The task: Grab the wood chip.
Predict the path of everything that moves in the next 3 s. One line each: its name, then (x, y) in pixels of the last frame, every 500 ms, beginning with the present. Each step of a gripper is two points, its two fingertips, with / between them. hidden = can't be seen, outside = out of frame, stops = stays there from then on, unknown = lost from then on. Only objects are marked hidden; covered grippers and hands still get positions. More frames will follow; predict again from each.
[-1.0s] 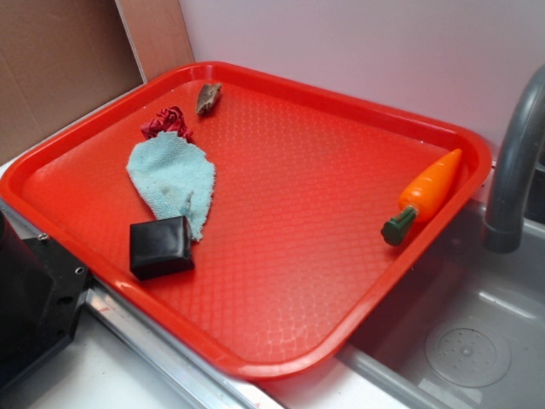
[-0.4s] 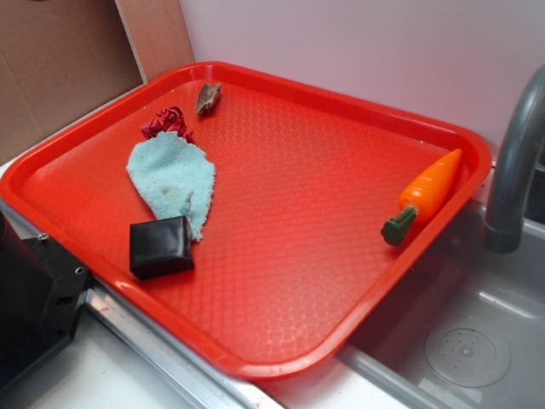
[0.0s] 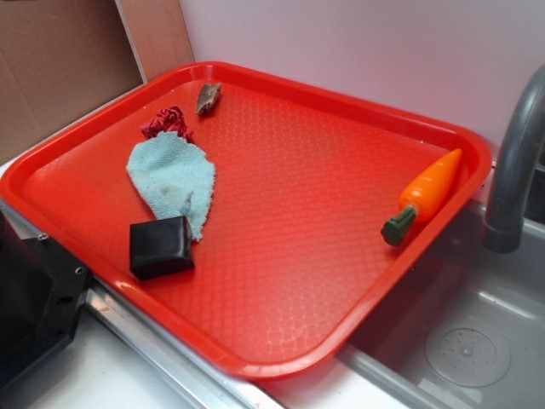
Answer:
brown wood chip: (208, 98) (208, 98) (208, 98) (208, 98) (201, 84) (187, 48) (173, 12)
black robot gripper: outside (133, 51)/(181, 44) (162, 76)/(204, 68) (188, 108)/(223, 101) (189, 91)/(213, 87) (176, 51)/(200, 51) (163, 10)/(187, 14)

